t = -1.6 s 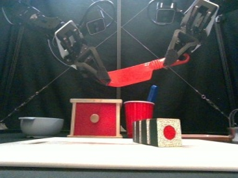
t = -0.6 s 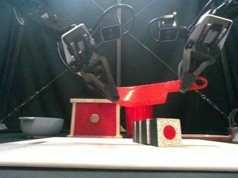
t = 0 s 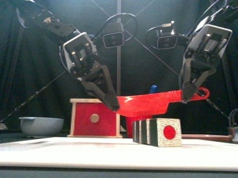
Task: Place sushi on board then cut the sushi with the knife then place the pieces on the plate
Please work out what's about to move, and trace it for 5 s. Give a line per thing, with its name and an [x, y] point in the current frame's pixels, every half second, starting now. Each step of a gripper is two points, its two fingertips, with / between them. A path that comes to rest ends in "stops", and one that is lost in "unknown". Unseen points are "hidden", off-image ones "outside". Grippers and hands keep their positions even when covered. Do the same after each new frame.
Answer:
red plastic knife: [159, 103] [160, 106] [160, 113] [159, 124] [159, 127] [160, 126] [160, 119] [159, 102] [164, 98] [164, 106] [165, 114]
toy sushi piece with red centre: [166, 132] [166, 132] [164, 132] [158, 132] [158, 132] [159, 132] stops
robot's left gripper: [108, 94]/[107, 90] [110, 97]/[109, 93] [109, 101]/[108, 98] [107, 112]/[107, 110] [106, 116]/[105, 114] [106, 115]/[106, 113] [108, 109]/[107, 106] [108, 91]/[107, 87] [108, 89]/[107, 84] [108, 99]/[107, 94] [108, 104]/[107, 100]
robot's right gripper: [186, 91]/[183, 95] [188, 97]/[186, 100] [189, 104]/[186, 106] [187, 116]/[185, 117] [187, 119]/[185, 120] [190, 118]/[188, 120] [188, 111]/[186, 113] [184, 91]/[183, 94] [193, 91]/[190, 95] [194, 99]/[191, 102] [195, 103]/[192, 106]

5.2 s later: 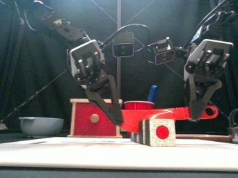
red plastic knife: [165, 118] [165, 112] [165, 106] [165, 100] [170, 94] [172, 100] [173, 103] [173, 104] [172, 103] stops
robot's left gripper: [107, 108]/[107, 104] [105, 114]/[104, 111] [106, 109]/[105, 105] [108, 91]/[107, 86] [110, 83]/[107, 77] [110, 91]/[108, 85] [111, 93]/[109, 88] [111, 94]/[109, 88] [111, 93]/[109, 87] [111, 92]/[109, 86] [111, 90]/[109, 84]
robot's right gripper: [196, 108]/[193, 111] [199, 115]/[196, 117] [198, 111]/[195, 113] [192, 90]/[189, 93] [203, 85]/[199, 90] [206, 91]/[202, 95] [206, 93]/[202, 97] [206, 95]/[202, 99] [205, 95]/[201, 99] [205, 95]/[200, 98] [204, 92]/[200, 96]

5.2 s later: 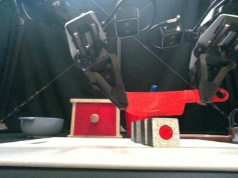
red plastic knife: [171, 101] [172, 104] [173, 110] [174, 119] [176, 123] [179, 122] [180, 124] [179, 125] [173, 114] [164, 91] [177, 80]
toy sushi piece with red centre: [164, 132] [164, 132] [164, 132] [165, 132] [166, 132] [170, 133] stops
robot's left gripper: [111, 90]/[109, 84] [111, 92]/[109, 86] [110, 97]/[108, 91] [109, 105]/[107, 101] [108, 110]/[106, 105] [106, 108]/[104, 103] [107, 107]/[104, 100] [106, 101]/[101, 88] [108, 86]/[102, 72] [104, 44]/[95, 25] [95, 19]/[87, 0]
robot's right gripper: [205, 93]/[200, 97] [206, 95]/[202, 99] [208, 100]/[203, 103] [210, 108]/[206, 111] [217, 113]/[212, 116] [221, 111]/[216, 115] [220, 110]/[215, 113] [220, 111]/[215, 114] [213, 102]/[208, 106] [206, 78]/[200, 84] [207, 57]/[203, 65]

